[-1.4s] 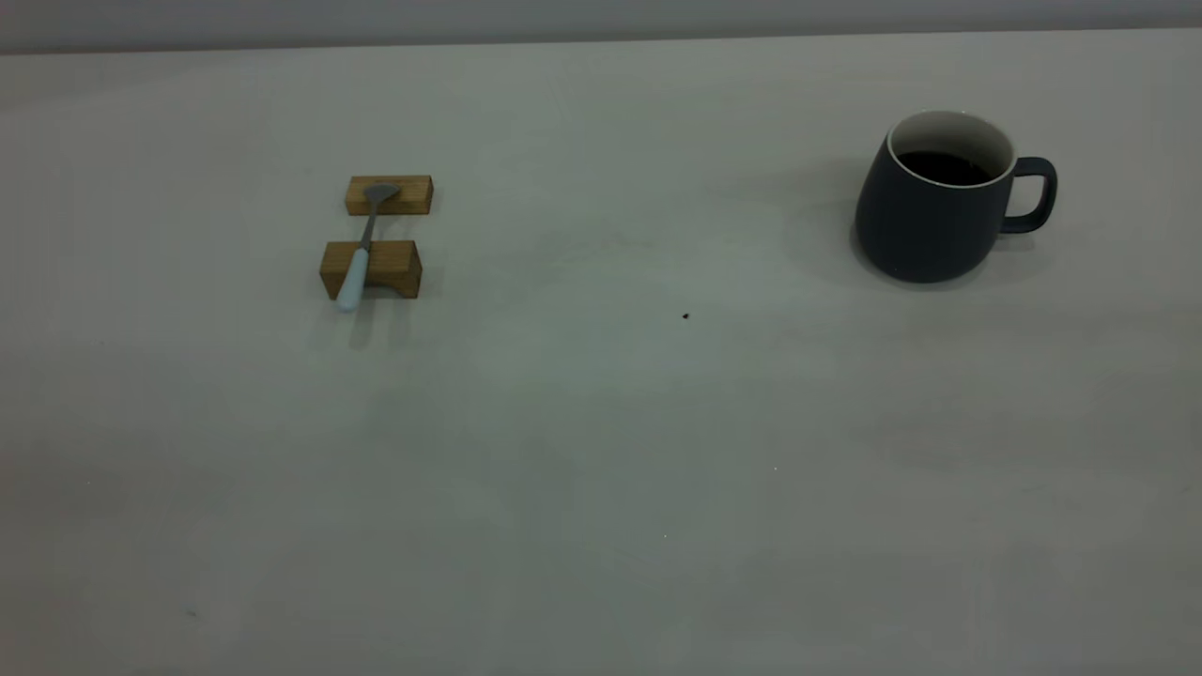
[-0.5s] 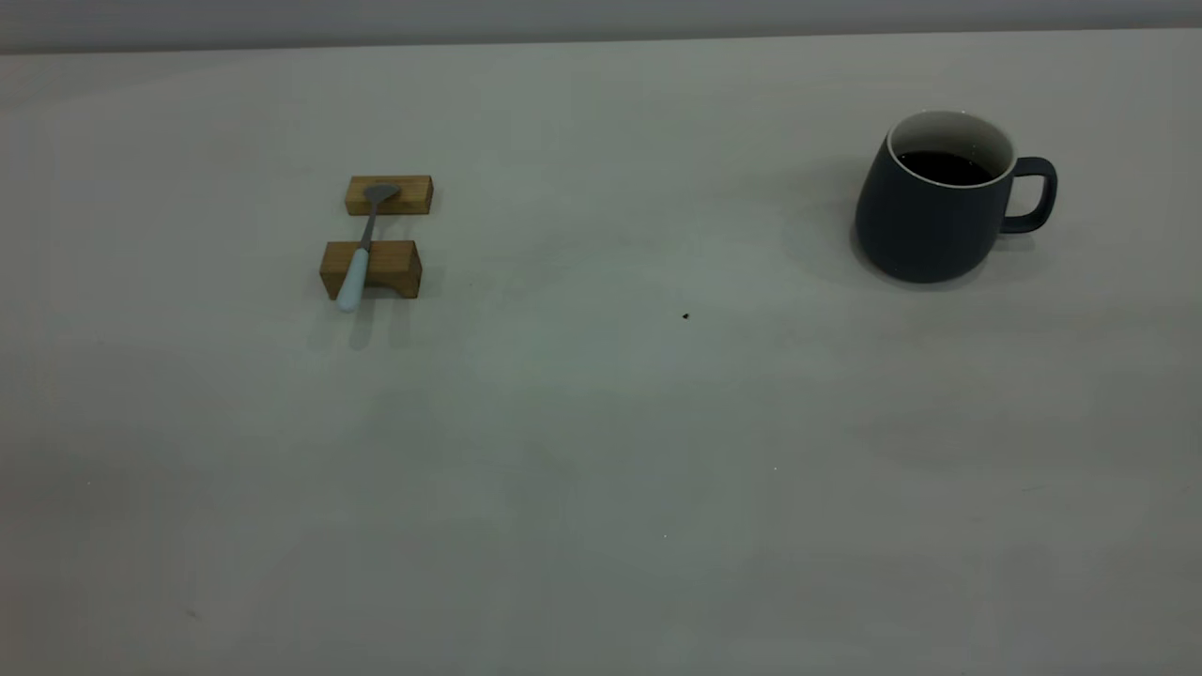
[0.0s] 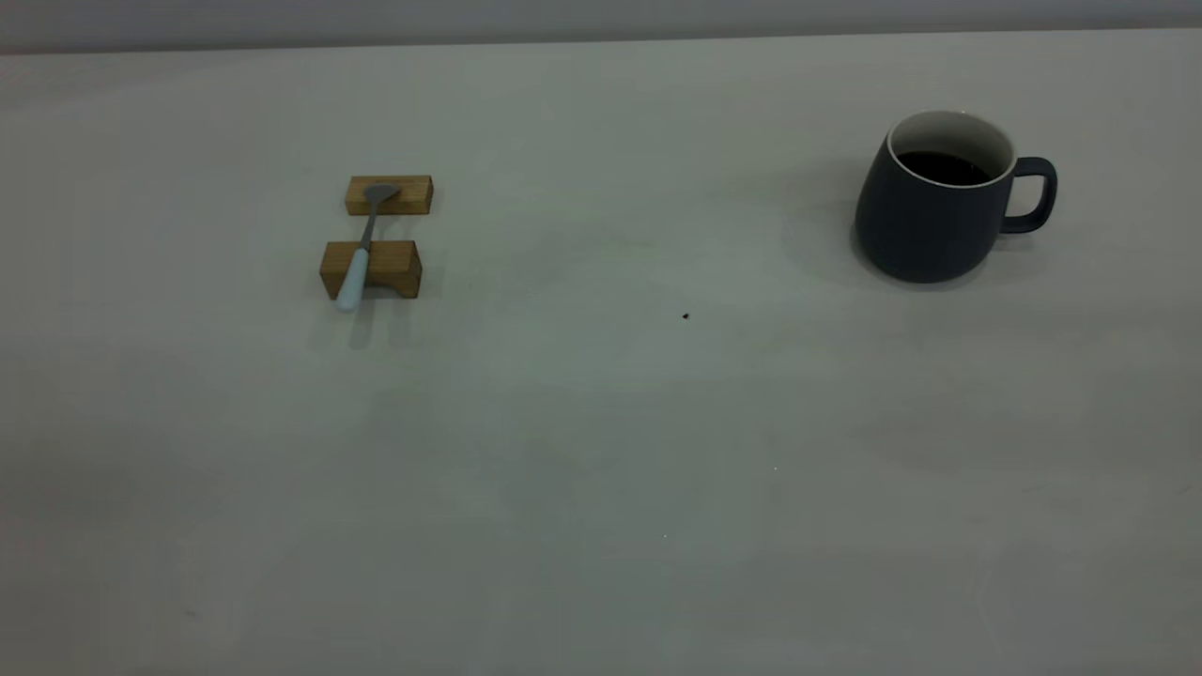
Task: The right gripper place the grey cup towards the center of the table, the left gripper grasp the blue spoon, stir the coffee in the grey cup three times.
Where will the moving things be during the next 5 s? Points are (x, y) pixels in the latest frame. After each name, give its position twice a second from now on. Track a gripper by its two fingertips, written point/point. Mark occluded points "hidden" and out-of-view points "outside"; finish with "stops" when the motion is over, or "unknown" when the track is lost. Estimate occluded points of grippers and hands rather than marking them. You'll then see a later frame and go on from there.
dark grey cup: (943, 197) (943, 197) (943, 197) (943, 197) (943, 197) (943, 197) (886, 193) (743, 196) (673, 199) (644, 201) (644, 201)
robot's right gripper: outside outside outside (1127, 109)/(1166, 37) (1071, 161)/(1074, 101) (1033, 205)/(1031, 147) (969, 237)/(969, 181) (812, 229)/(810, 175) (717, 224)/(717, 171) (736, 116)/(747, 72) outside

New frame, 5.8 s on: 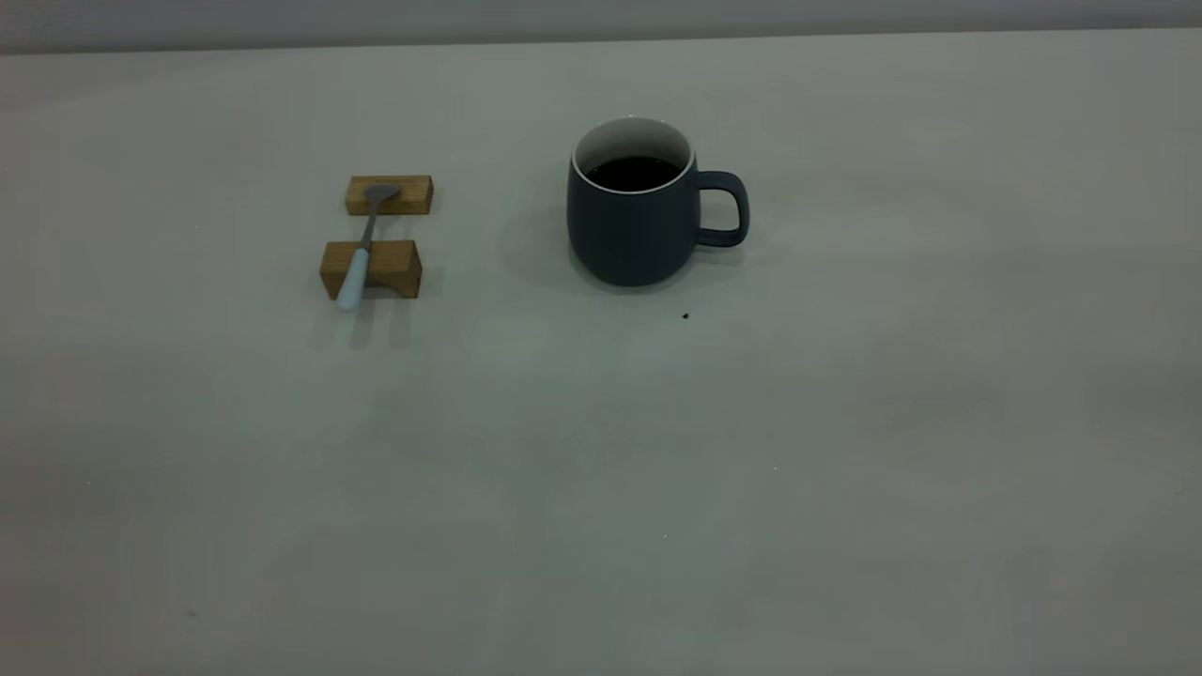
blue-handled spoon: (364, 248) (364, 248) (364, 248) (364, 248) (364, 248) (364, 248) (364, 248) (364, 248) (362, 244) (359, 240) (368, 216)
robot's left gripper: outside outside outside outside outside outside (134, 193)/(230, 182) (282, 254)/(365, 245) (305, 299)/(384, 290) (335, 311)/(393, 304) (341, 261)/(362, 258)

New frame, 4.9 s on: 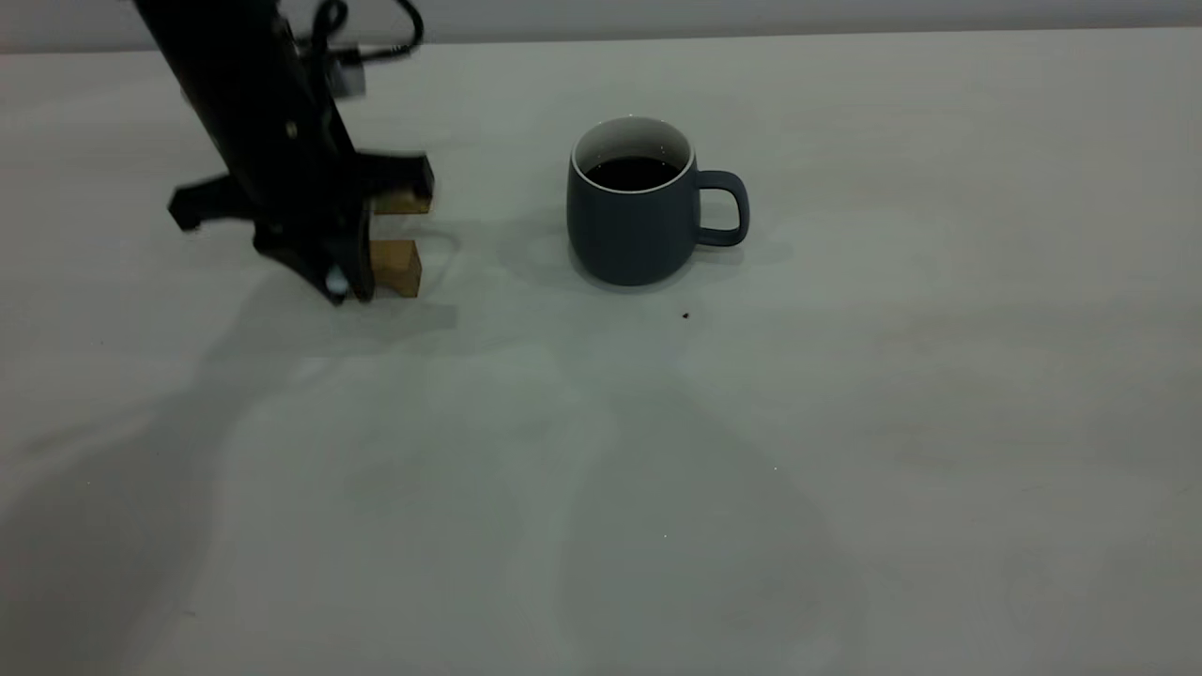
blue-handled spoon: (357, 237) (429, 108) hidden hidden hidden (626, 36) (627, 113) (608, 130) (604, 133) (634, 128) (640, 136)
robot's left gripper: (344, 291)/(364, 288) (410, 138)/(430, 126) outside outside outside outside (663, 18)/(657, 11) (630, 75)/(624, 69) (623, 60)/(617, 54) (689, 67)/(684, 60) (633, 61)/(631, 53)

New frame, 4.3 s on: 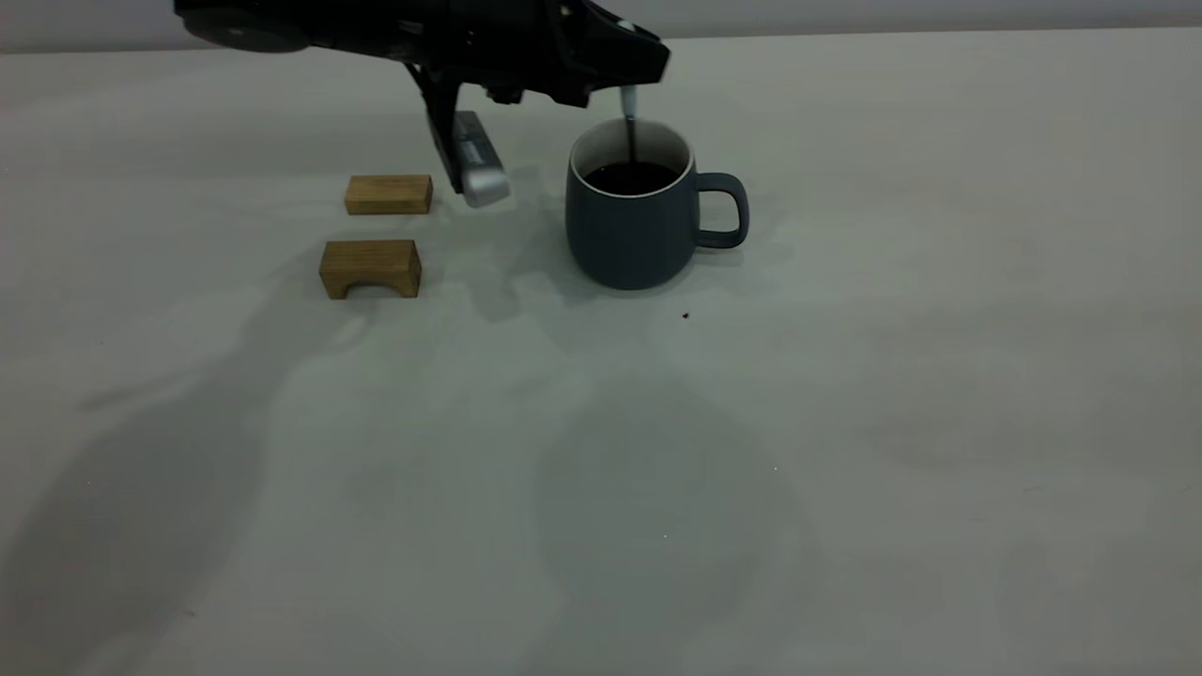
blue-handled spoon: (631, 124) (637, 133) (644, 141) (655, 153) (655, 155) (643, 159) (592, 173) stops
robot's left gripper: (662, 62)/(655, 55) (671, 61)/(668, 54) (637, 41)/(633, 35) (677, 115)/(675, 107) (636, 66)/(632, 60) (674, 108)/(672, 101) (601, 103)/(599, 96) (606, 101)/(602, 80) outside outside outside

